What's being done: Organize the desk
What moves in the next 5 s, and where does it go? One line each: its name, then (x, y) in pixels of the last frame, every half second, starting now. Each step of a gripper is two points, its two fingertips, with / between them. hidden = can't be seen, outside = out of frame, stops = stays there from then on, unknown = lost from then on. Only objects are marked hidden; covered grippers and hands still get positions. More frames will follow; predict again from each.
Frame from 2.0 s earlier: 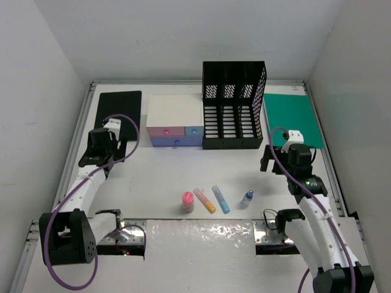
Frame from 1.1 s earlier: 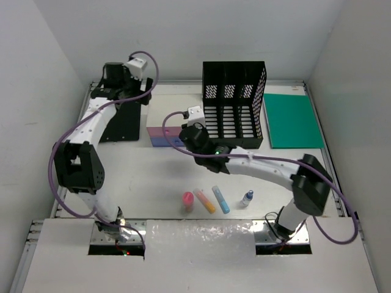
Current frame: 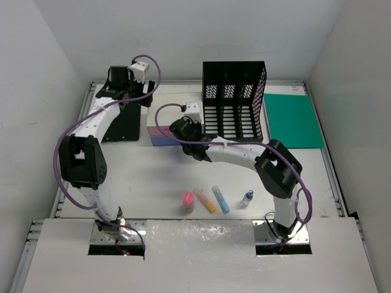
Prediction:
small light blue drawer: hidden hidden hidden (195, 130) (196, 135) (197, 140) stops
robot's left gripper: (135, 93)/(152, 99) (135, 93)/(152, 99) (134, 94)/(151, 101) (131, 94)/(148, 100) (130, 95)/(147, 101) (129, 95)/(147, 102) (129, 99)/(147, 105) stops
robot's right gripper: (192, 128)/(196, 127) (193, 127)/(198, 127) (195, 126)/(197, 126) (198, 142)/(200, 142) (196, 159)/(207, 155) (210, 189)/(220, 184) (220, 195)/(221, 194) (201, 143)/(203, 142) (190, 123)/(192, 122) (190, 138)/(199, 133) (191, 134)/(200, 128)

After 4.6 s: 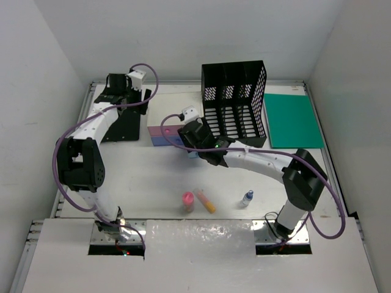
orange highlighter: (205, 201) (205, 201) (205, 200) (208, 199) (200, 164) hidden hidden hidden hidden hidden hidden
small light blue drawer: (196, 141) (196, 141) (195, 141) (195, 141) (195, 141) (195, 141) (196, 141) (196, 140) (196, 137) (195, 133) (195, 131)
robot's right gripper: (189, 139)/(202, 133) (192, 140)/(201, 134) (205, 205)/(213, 196) (207, 200)/(209, 199) (201, 171)/(203, 168) (197, 129)/(200, 128) (191, 139)/(198, 135) (199, 133)/(205, 131) (197, 161)/(202, 159) (195, 153)/(198, 152) (194, 138)/(197, 137)

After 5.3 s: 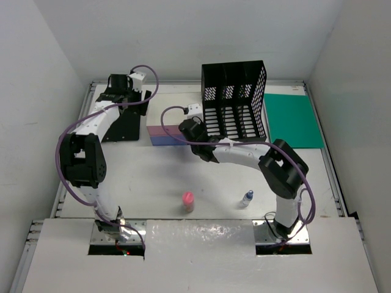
pink drawer: (166, 130) (166, 130) (166, 129) (166, 129) (166, 129) (166, 129) (166, 131) (167, 142) (167, 146) stops
robot's left gripper: (129, 104)/(147, 110) (129, 104)/(147, 110) (130, 104)/(147, 110) (130, 105)/(147, 111) (129, 105)/(147, 111) (129, 105)/(146, 112) (129, 105)/(146, 112) (128, 105)/(146, 112) (130, 105)/(147, 112) (127, 105)/(145, 116) (132, 114)/(146, 131)
robot's right gripper: (191, 131)/(195, 131) (178, 136)/(190, 134) (160, 133)/(167, 133) (162, 127)/(169, 127) (165, 129)/(170, 128) (166, 128)/(168, 127) (167, 132)/(168, 132) (164, 161)/(172, 159) (166, 181)/(182, 161) (184, 207)/(189, 191) (181, 192)/(185, 183)

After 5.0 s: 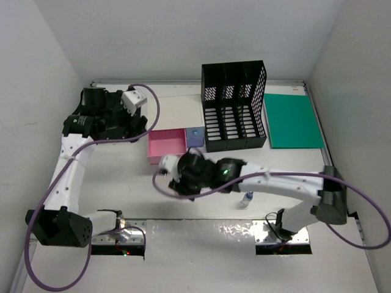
pink drawer: (167, 146) (167, 146) (167, 146) (167, 146) (167, 146) (167, 146) (167, 141) (166, 134) stops
robot's left gripper: (132, 114)/(146, 131) (119, 103)/(139, 115) (121, 106)/(141, 116) (122, 105)/(142, 115) (127, 103)/(146, 111) (131, 104)/(150, 110) (132, 103)/(150, 109) stops
robot's right gripper: (181, 192)/(185, 183) (162, 141)/(167, 134) (160, 146)/(164, 140) (168, 149)/(176, 134) (174, 148)/(179, 145) (167, 169)/(172, 167) (166, 151)/(171, 150) (167, 134)/(171, 133) (176, 149)/(182, 147) (175, 144)/(180, 143) (179, 143)/(180, 143)

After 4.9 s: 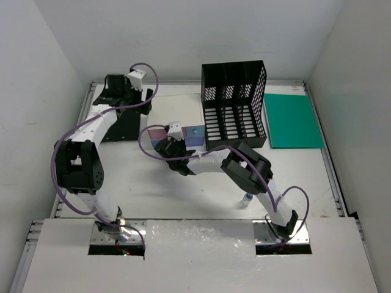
clear bottle with blue cap: (247, 198) (247, 198) (247, 198) (247, 198) (247, 198) (241, 195) (168, 159) hidden hidden hidden hidden
wide purple-blue drawer: (177, 142) (179, 150) (178, 156) stops
robot's right gripper: (179, 143)/(180, 143) (179, 152)/(180, 151) (169, 186)/(184, 174) (222, 181)/(242, 165) (240, 204)/(257, 190) (237, 199)/(241, 195) (170, 159)/(170, 153) (165, 160)/(165, 150) (172, 153)/(177, 138) (178, 179)/(184, 176) (180, 168)/(185, 166)

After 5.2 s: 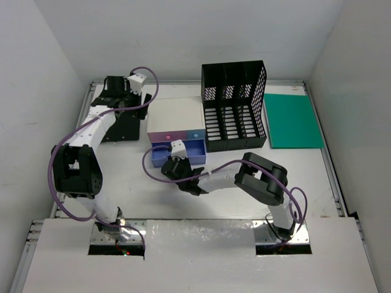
wide purple-blue drawer: (178, 153) (178, 143) (179, 143) (179, 143) (181, 142) (181, 142) (181, 142) (181, 142) (181, 142) (181, 142) hidden
black clipboard: (118, 117) (118, 117) (118, 117) (118, 116) (118, 115) (117, 115) (117, 115) (117, 115) (118, 114) (119, 109) (114, 112)
robot's left gripper: (129, 105)/(147, 113) (129, 106)/(147, 114) (95, 114)/(115, 123) (106, 127)/(115, 140) (120, 128)/(127, 141) (108, 130)/(118, 139) (76, 129)/(92, 132) (91, 141)/(101, 150) (91, 131)/(99, 138) (100, 133)/(101, 133) (96, 137)/(97, 137)
robot's right gripper: (177, 163)/(182, 162) (176, 140)/(180, 139) (168, 154)/(180, 145) (183, 173)/(194, 159) (185, 173)/(195, 160) (183, 172)/(194, 159) (177, 171)/(187, 156) (171, 168)/(181, 154) (172, 163)/(182, 149) (175, 161)/(185, 146) (177, 160)/(187, 145)

